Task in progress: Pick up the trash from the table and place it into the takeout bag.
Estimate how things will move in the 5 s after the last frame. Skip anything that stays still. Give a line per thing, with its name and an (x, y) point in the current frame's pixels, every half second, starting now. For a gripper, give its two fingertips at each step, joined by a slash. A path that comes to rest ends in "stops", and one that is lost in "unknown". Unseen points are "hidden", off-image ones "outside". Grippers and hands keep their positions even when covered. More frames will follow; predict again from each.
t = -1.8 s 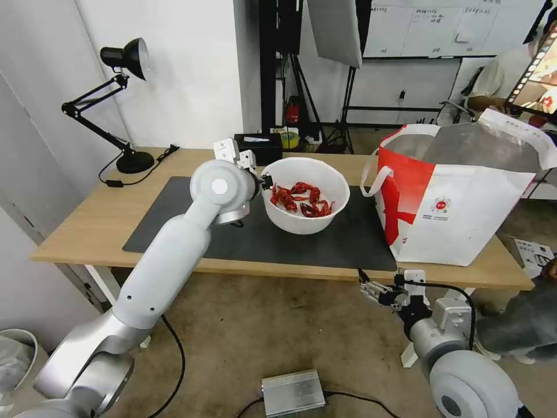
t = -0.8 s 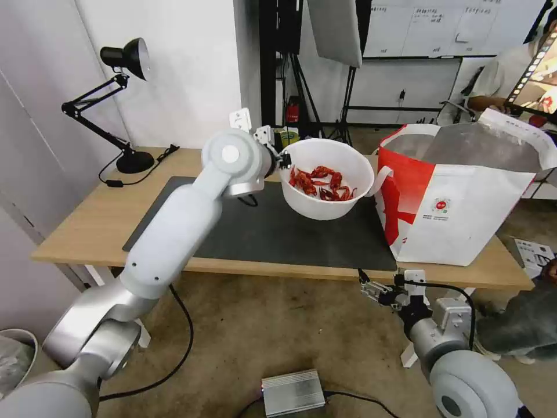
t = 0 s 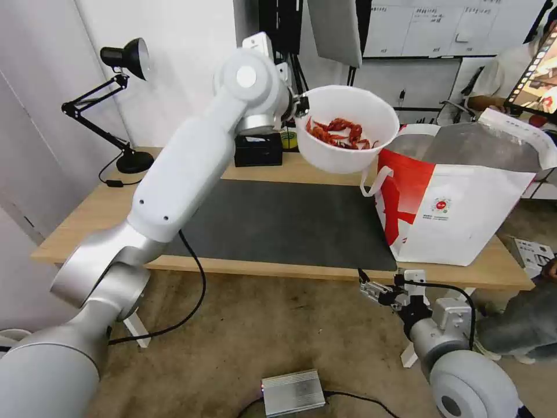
white bowl with crayfish shells: (347, 129) (380, 114) (391, 111) (387, 110) (389, 108) (400, 107) (412, 106) (420, 105) (428, 104) (430, 113) (422, 122)
robot's left gripper: (301, 113)/(301, 113) (331, 95)/(332, 95) (343, 95)/(343, 95) (338, 91)/(339, 91) (348, 81)/(349, 81) (350, 86)/(350, 86) (370, 80)/(370, 80) (372, 88)/(373, 88) (382, 77)/(382, 77) (389, 89)/(389, 89) (376, 99)/(376, 99)

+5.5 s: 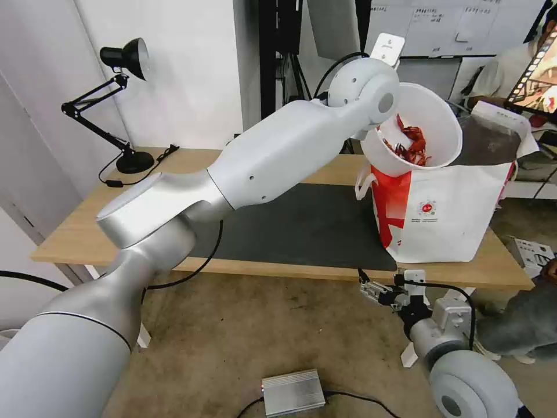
red and white takeout bag: (442, 185) (442, 185) (444, 186) (446, 189) stops
robot's left gripper: (377, 103)/(377, 103) (380, 99)/(380, 99) (382, 100)/(382, 101) (387, 100)/(391, 103) (382, 88)/(406, 103) (375, 78)/(415, 101) (372, 85)/(413, 106) (356, 96)/(396, 116) (316, 109)/(355, 125) (279, 143)/(317, 156) (227, 176)/(264, 187)

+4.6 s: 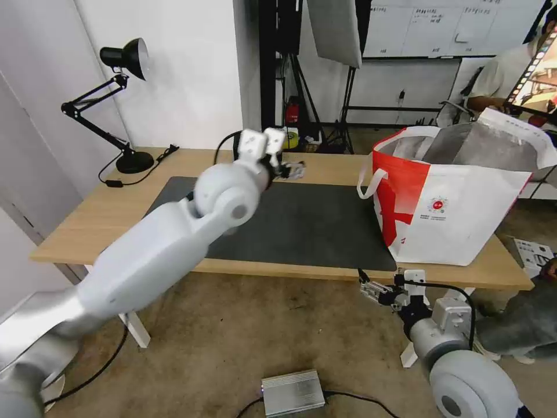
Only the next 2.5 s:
robot's left gripper: (266, 149)/(304, 162) (213, 189)/(250, 199) (184, 222)/(222, 229) (181, 243)/(220, 247) (181, 248)/(219, 252) (181, 248)/(219, 252)

